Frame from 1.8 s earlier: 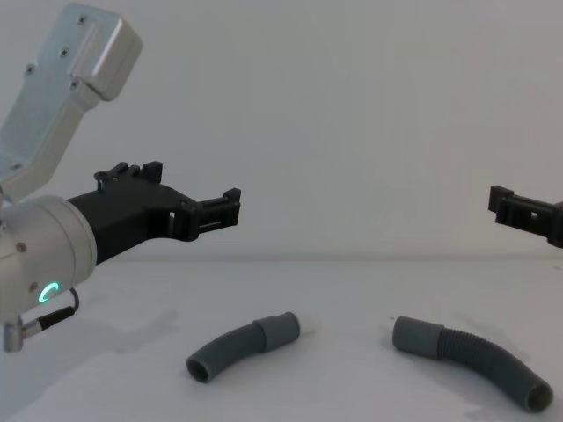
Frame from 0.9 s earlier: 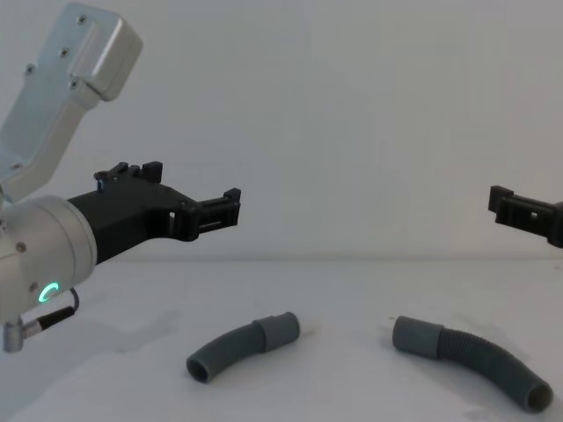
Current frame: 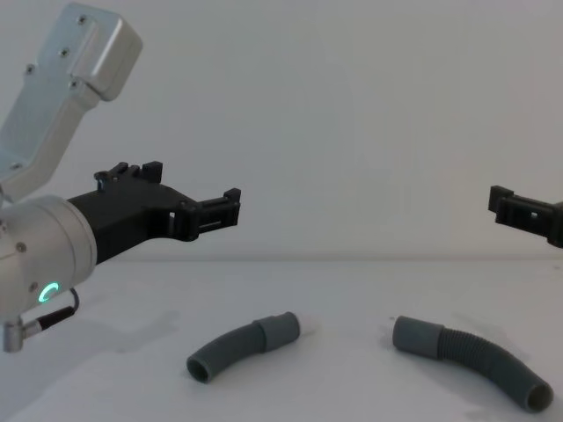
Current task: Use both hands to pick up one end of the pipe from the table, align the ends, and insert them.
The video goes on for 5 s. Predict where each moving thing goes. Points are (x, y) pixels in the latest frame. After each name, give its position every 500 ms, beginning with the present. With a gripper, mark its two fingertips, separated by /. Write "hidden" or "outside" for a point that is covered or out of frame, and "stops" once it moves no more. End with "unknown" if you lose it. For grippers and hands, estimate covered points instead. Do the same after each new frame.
robot's left gripper: (162, 169)/(235, 199) (162, 169)/(235, 200) (178, 187)/(248, 220) (202, 206)/(266, 246) (213, 238)/(274, 278) (224, 264)/(284, 302) (223, 279)/(281, 319) (219, 288)/(275, 329) (225, 297)/(280, 338) (228, 305)/(283, 345) (232, 309)/(287, 349)

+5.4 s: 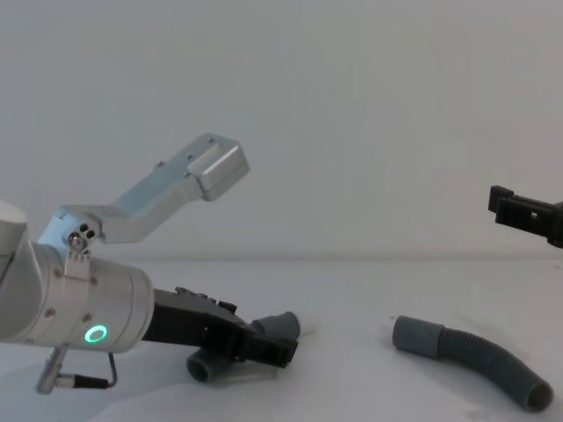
robot's left gripper: (234, 313)/(289, 351) (233, 317)/(290, 353) (243, 324)/(281, 348) (250, 329)/(270, 342) stops
robot's right gripper: (495, 190)/outside (495, 191)/outside (495, 191)/outside (495, 190)/outside (495, 190)/outside (477, 201)/(555, 186) (443, 260)/(514, 234) (441, 298)/(508, 273) (442, 328)/(507, 305) (445, 349)/(509, 327) (440, 357)/(505, 335)

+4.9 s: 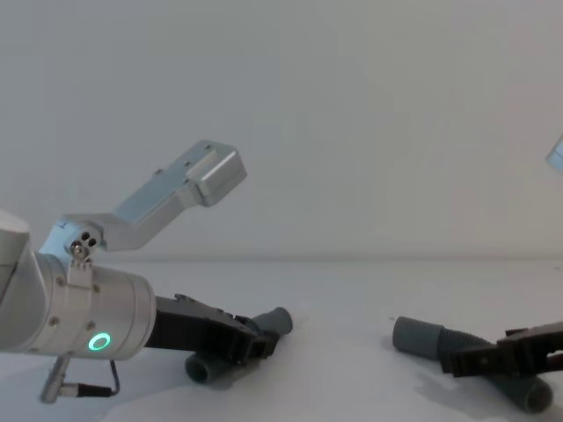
gray hose with white connector: (245, 339) (245, 339) (245, 339) (245, 339) (246, 339) (254, 316) (270, 268) (284, 241) (289, 239) (289, 244) (289, 248)
gray corrugated hose with socket: (474, 356) (474, 356) (474, 356) (474, 356) (474, 355) (472, 333) (473, 283) (488, 254) (502, 255) (508, 270) (513, 285)
robot's left gripper: (250, 330)/(270, 343) (250, 330)/(270, 343) (250, 330)/(270, 343) (250, 330)/(270, 343) (250, 330)/(270, 343) (257, 313)/(277, 327) (276, 254)/(294, 269) (299, 230)/(314, 246) (296, 232)/(308, 249) (290, 232)/(299, 250) (303, 241)/(310, 260)
robot's right gripper: (441, 355)/(506, 333) (439, 361)/(504, 340) (444, 362)/(500, 344) (462, 358)/(485, 350) (469, 356)/(481, 352) (466, 342)/(477, 338) (464, 281)/(474, 277) (486, 253)/(494, 248) (507, 257)/(512, 250) (517, 282)/(519, 272) (516, 295)/(517, 283)

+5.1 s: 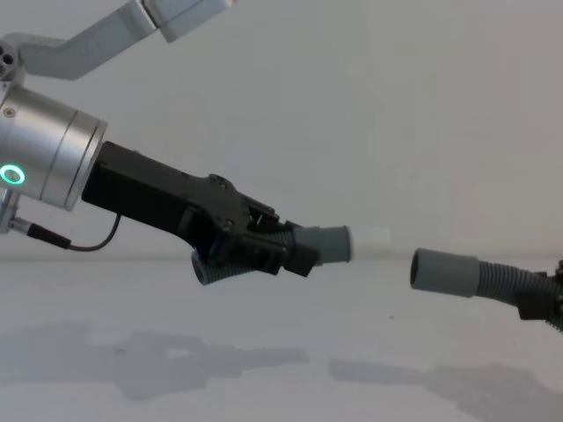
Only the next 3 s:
gray hose with white connector: (289, 249) (292, 255) (295, 261) (298, 267) (302, 267) stops
gray corrugated hose with socket: (515, 288) (513, 287) (512, 287) (511, 287) (508, 283) (502, 281) (496, 279)
robot's left gripper: (305, 245)/(311, 264) (309, 259)/(314, 278) (312, 261)/(317, 281) (314, 262)/(319, 281) (316, 262)/(322, 281) stops
robot's right gripper: (516, 296)/(517, 284) (518, 298)/(519, 285) (516, 296)/(518, 284) (512, 295)/(513, 283) (507, 291)/(509, 280) (501, 289)/(502, 278) (494, 286)/(495, 275)

